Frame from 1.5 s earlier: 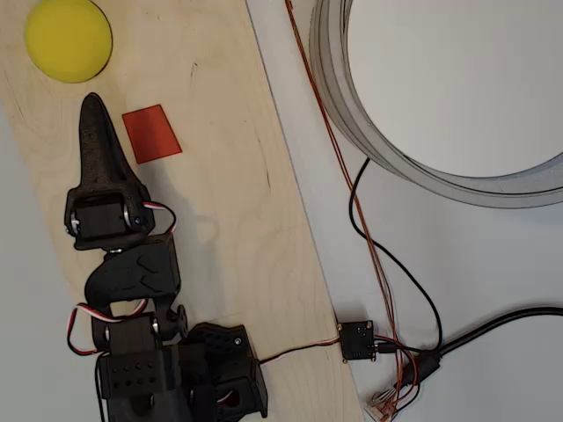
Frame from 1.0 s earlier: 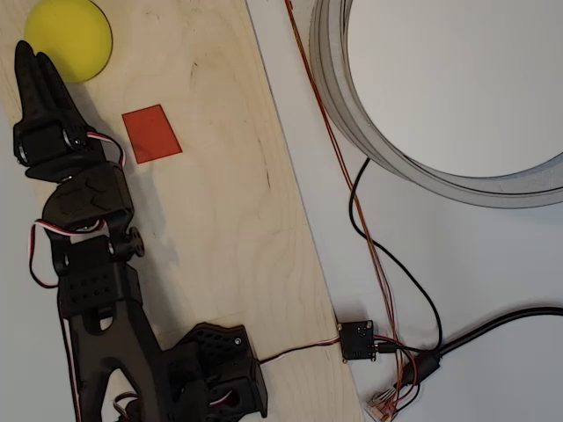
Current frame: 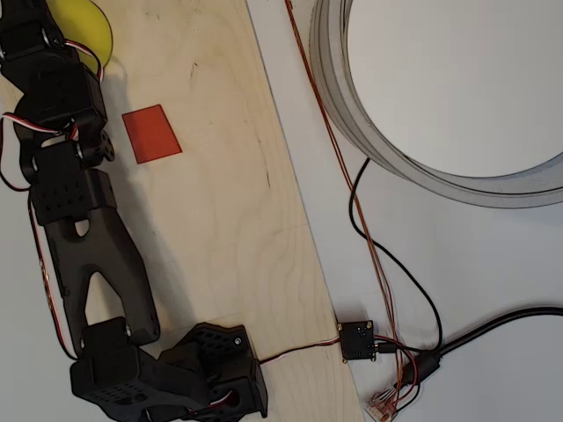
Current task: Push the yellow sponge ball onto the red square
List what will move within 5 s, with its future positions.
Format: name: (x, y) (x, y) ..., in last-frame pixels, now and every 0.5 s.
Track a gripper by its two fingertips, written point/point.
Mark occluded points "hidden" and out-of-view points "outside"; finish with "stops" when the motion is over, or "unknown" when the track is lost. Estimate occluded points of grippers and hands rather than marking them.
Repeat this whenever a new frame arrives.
yellow sponge ball: (69, 40) (69, 40) (69, 40) (68, 38) (66, 32) (67, 33) (71, 44) (77, 68) (85, 91) (91, 121) (96, 136)
gripper: outside outside outside outside outside outside (70, 17)/outside (80, 44)/(86, 12) (90, 73)/(96, 43) (95, 106)/(100, 77) (102, 128)/(107, 100)

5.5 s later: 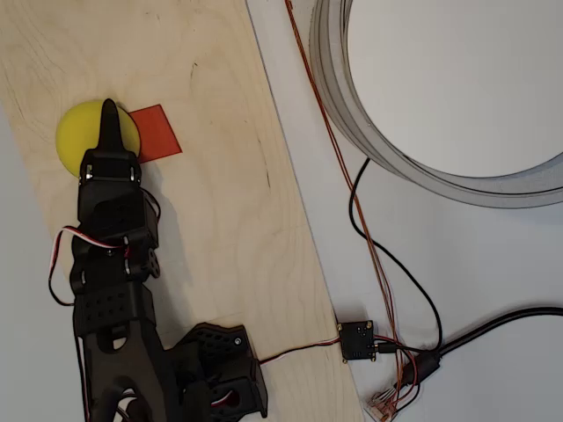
yellow sponge ball: (99, 141) (99, 141) (99, 141) (101, 141) (103, 141) (109, 140) (121, 139) (135, 136) (149, 133) stops
gripper: (104, 135)/(108, 107) (70, 114)/(65, 87) (42, 118)/(43, 90) (45, 119)/(47, 92) (61, 120)/(63, 93) (74, 119)/(74, 93) (95, 113)/(93, 88) (115, 106)/(115, 82) (116, 104)/(117, 81) (117, 104)/(118, 80) (108, 98)/(107, 75)

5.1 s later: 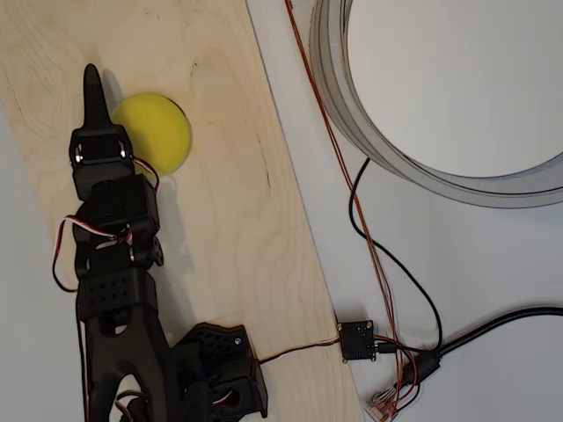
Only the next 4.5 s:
gripper: (100, 92)/(98, 68) (49, 50)/(38, 36) (21, 44)/(8, 40) (12, 50)/outside (11, 43)/(10, 44) (13, 47)/outside (16, 42)/(11, 42) (26, 43)/(7, 44) (21, 43)/(1, 46) (27, 44)/(27, 44)

